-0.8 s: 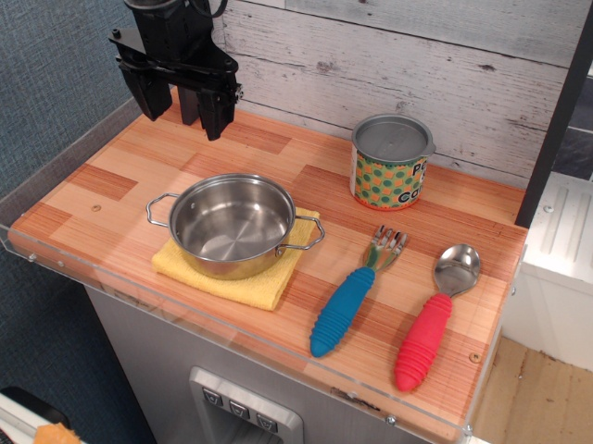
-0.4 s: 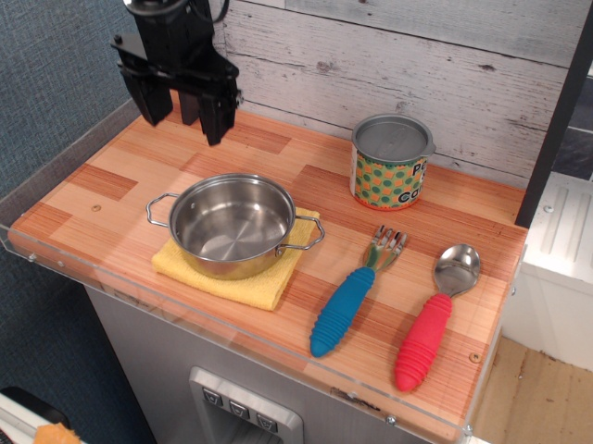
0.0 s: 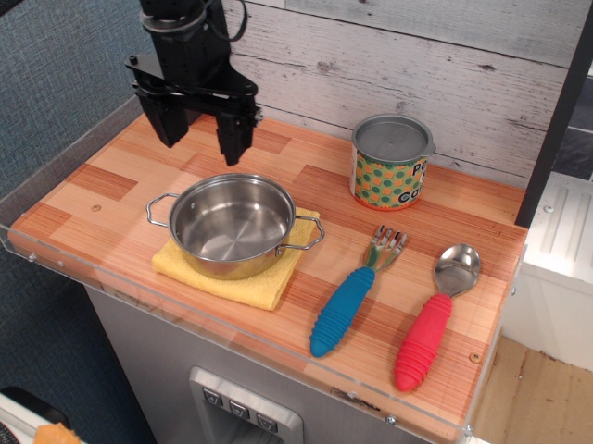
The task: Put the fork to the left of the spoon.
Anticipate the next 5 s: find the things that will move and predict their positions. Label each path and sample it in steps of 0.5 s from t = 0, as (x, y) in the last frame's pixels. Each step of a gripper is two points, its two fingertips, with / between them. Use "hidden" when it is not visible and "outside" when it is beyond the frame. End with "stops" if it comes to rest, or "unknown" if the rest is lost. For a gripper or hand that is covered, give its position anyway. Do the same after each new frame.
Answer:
fork with blue handle: (356, 291) (356, 291) (356, 291) (356, 291) (356, 291) (356, 291) (356, 291) (359, 293) (321, 241) (254, 192) (182, 164)
black robot gripper: (172, 144)/(232, 164) (222, 174)/(285, 195) (282, 203)/(350, 232) (301, 237)/(369, 271) (313, 263)/(380, 300) (314, 278)/(379, 315) (316, 292)/(378, 329) (336, 298)/(370, 320) (300, 246)/(332, 263) (235, 196)/(267, 209) (166, 168)/(195, 178)

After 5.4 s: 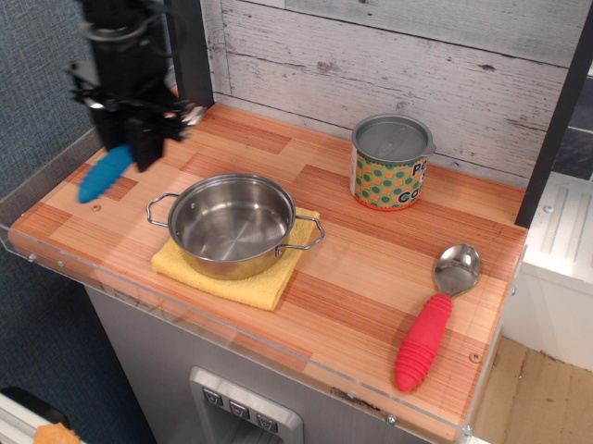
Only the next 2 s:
fork with blue handle: (133, 154) (120, 166) (129, 188) (135, 196) (137, 197)
black robot gripper: (117, 159)/(144, 170) (103, 173)/(129, 183) (111, 194)/(136, 204) (107, 193)/(142, 206) (94, 175)/(145, 193)

